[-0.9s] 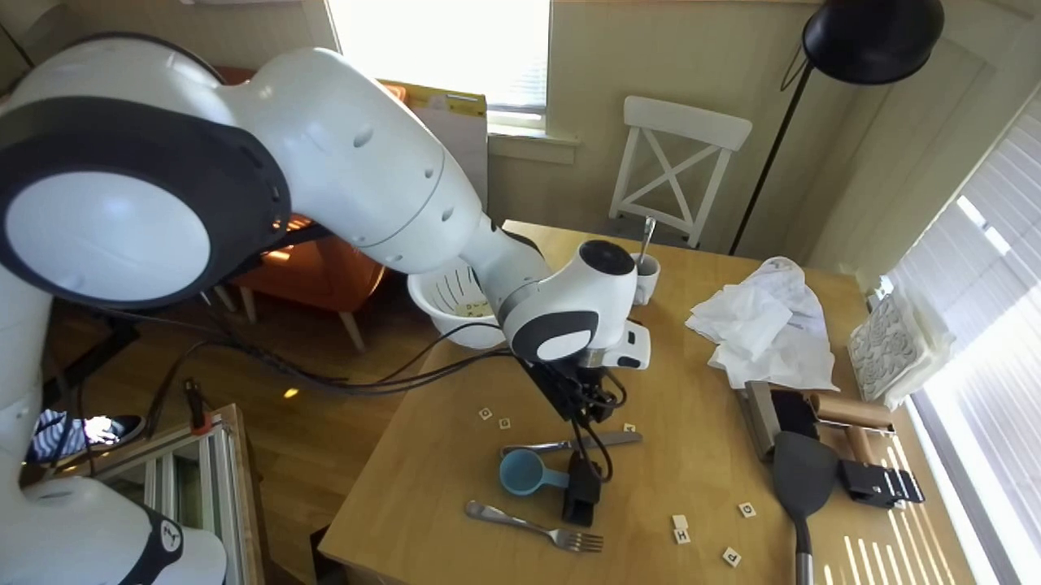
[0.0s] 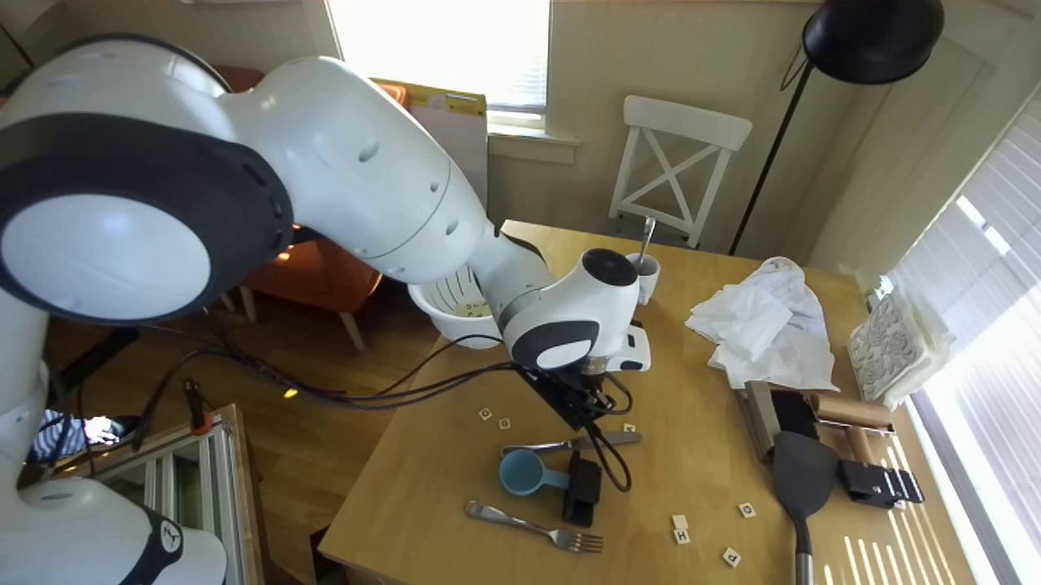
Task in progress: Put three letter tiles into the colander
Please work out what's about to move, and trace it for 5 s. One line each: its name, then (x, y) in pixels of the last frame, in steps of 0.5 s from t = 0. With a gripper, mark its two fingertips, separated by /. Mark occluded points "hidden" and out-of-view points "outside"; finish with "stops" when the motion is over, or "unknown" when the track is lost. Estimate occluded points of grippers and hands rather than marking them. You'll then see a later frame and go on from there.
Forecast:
gripper: (581, 419)/(563, 402) (582, 419)/(564, 403) (584, 422)/(569, 409) (584, 423)/(571, 412) (585, 414)/(577, 407) (609, 323)/(602, 316) (567, 235)/(561, 227) (511, 231)/(505, 222) (484, 277)/(472, 252) (483, 290)/(463, 248) (483, 291)/(463, 249)

